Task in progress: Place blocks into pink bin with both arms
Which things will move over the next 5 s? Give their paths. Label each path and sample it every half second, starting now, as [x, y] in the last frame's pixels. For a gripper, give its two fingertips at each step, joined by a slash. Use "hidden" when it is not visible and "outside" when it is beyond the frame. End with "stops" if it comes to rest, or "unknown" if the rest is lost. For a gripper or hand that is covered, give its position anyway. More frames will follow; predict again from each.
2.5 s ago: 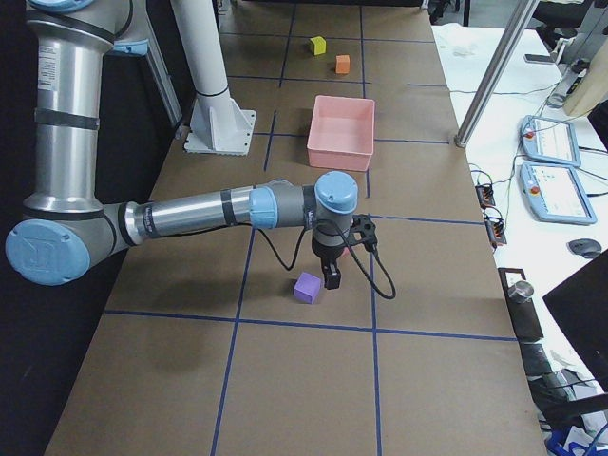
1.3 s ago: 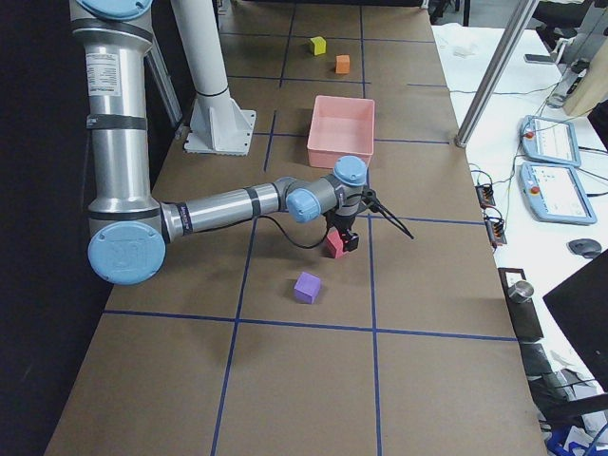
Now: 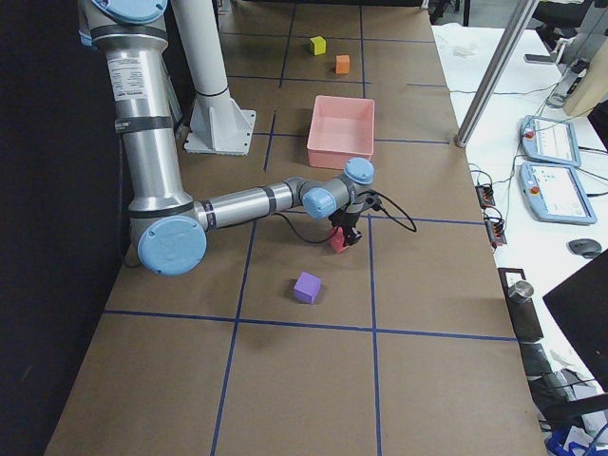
red block: [339, 240] [353, 187] [358, 166] [359, 159] [360, 153] [360, 153] [360, 153] hidden hidden hidden hidden
robot's left gripper: outside outside outside outside outside/[342, 3] [345, 17]/[340, 26] [340, 30]/[339, 38] [337, 43]/[337, 52] [338, 52]/[339, 61] [338, 59]/[338, 68] [339, 63]/[339, 69]
robot's right gripper: [336, 230]/[346, 243] [354, 181]/[361, 194] [350, 138]/[350, 149] [347, 120]/[341, 135] [351, 117]/[346, 134] [363, 135]/[364, 154] [368, 175]/[377, 197] [356, 214]/[369, 240] [348, 228]/[362, 255] stops

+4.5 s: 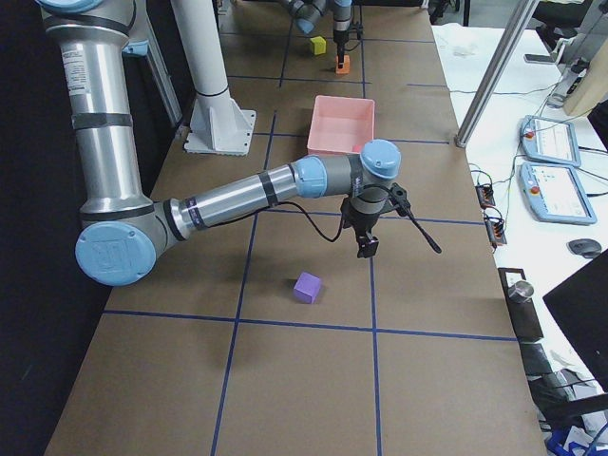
orange block: [342, 64] [344, 64] [341, 72] [336, 82] [331, 97] [327, 114] [323, 130] stops
robot's left gripper: [338, 59]/[338, 68] [339, 63]/[339, 69] [344, 63]/[345, 69] [335, 76]/[338, 82] [326, 89]/[330, 97] [321, 78]/[323, 88] [319, 72]/[318, 82] stops
robot's right gripper: [347, 228]/[361, 255] [347, 228]/[360, 255] [345, 230]/[358, 257] [337, 232]/[350, 259] [335, 232]/[348, 259] [322, 242]/[336, 269] [312, 247]/[326, 272] [302, 263]/[322, 282] [299, 270]/[322, 287] [300, 273]/[323, 289] [300, 275]/[323, 292]

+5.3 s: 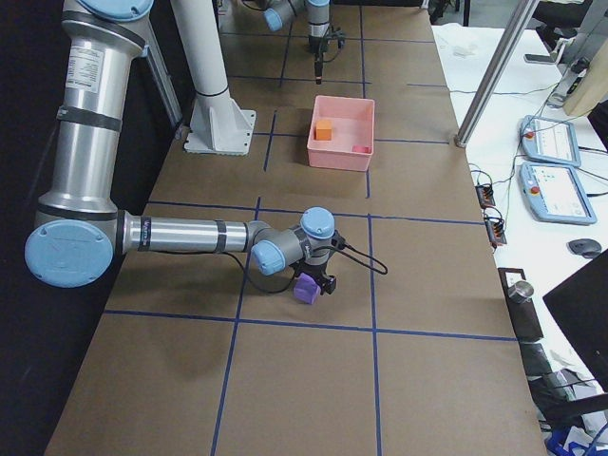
purple block: [307, 288] [306, 290] [308, 275] [315, 228] [322, 182] [322, 159] [323, 136] [328, 135] [334, 143] [340, 151] [340, 151]
robot's left gripper: [318, 74]/[317, 84] [318, 75]/[318, 85] [322, 72]/[321, 83] [338, 57]/[332, 68] [352, 30]/[344, 40] [352, 18]/[343, 27] [347, 21]/[338, 28] [344, 21]/[336, 28] [335, 20]/[328, 27] [330, 21]/[321, 28] [323, 26]/[316, 32]
robot's right gripper: [299, 276]/[322, 292] [301, 281]/[318, 292] [300, 278]/[314, 290] [309, 246]/[317, 262] [325, 176]/[326, 193] [328, 121]/[325, 134] [321, 105]/[317, 118] [322, 102]/[317, 118] [328, 112]/[326, 129] [331, 124]/[333, 142] [328, 131]/[333, 150]

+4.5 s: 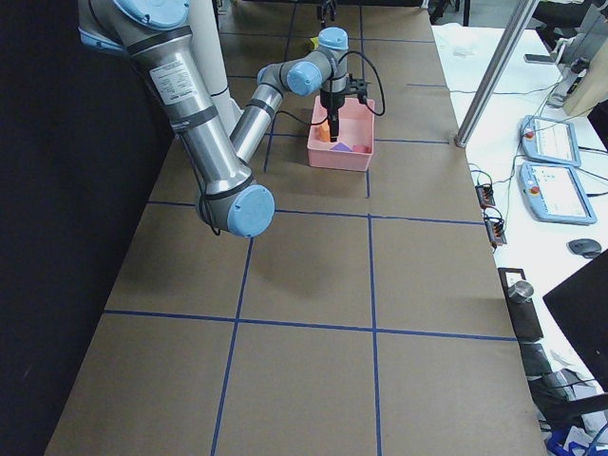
yellow block: [317, 45] [317, 45] [317, 45] [317, 45] [317, 45] [317, 45] [318, 45] [320, 45] [328, 42] [340, 38] [352, 39]
robot's left gripper: [330, 21]/[322, 27] [324, 26]/[316, 32] [323, 28]/[315, 34] [324, 30]/[312, 35] [323, 33]/[310, 38] [321, 36]/[308, 41] [322, 42]/[309, 46] [321, 45]/[311, 48] [324, 46]/[316, 49] [341, 35]/[333, 39] [351, 39]/[347, 45]
robot's right gripper: [331, 123]/[333, 141] [328, 131]/[333, 149] [327, 133]/[332, 151] [326, 135]/[331, 154] [325, 138]/[330, 156] [325, 138]/[330, 156] [325, 138]/[330, 157] [325, 140]/[330, 158] [327, 142]/[333, 161] [333, 148]/[341, 167] [332, 174]/[344, 194]

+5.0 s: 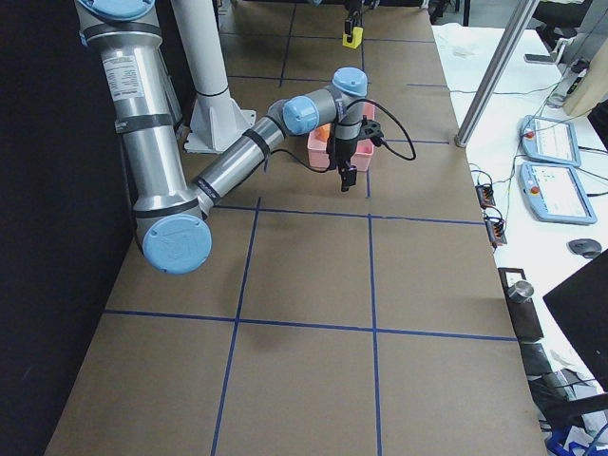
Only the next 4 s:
yellow block: [352, 37] [352, 70] [351, 107] [351, 134] [351, 136] stops
robot's left gripper: [351, 38]/[347, 44] [349, 69]/[348, 76] [351, 93]/[351, 102] [352, 92]/[351, 104] [364, 67]/[360, 78] [376, 22]/[370, 32] outside/[353, 7] outside/[335, 1] outside/[329, 0]
robot's right gripper: [333, 171]/[344, 191] [322, 215]/[337, 238] [314, 244]/[328, 272] [311, 251]/[325, 281] [302, 266]/[312, 297] [303, 270]/[311, 302] [313, 267]/[320, 299] [320, 262]/[326, 294] [320, 261]/[326, 293]

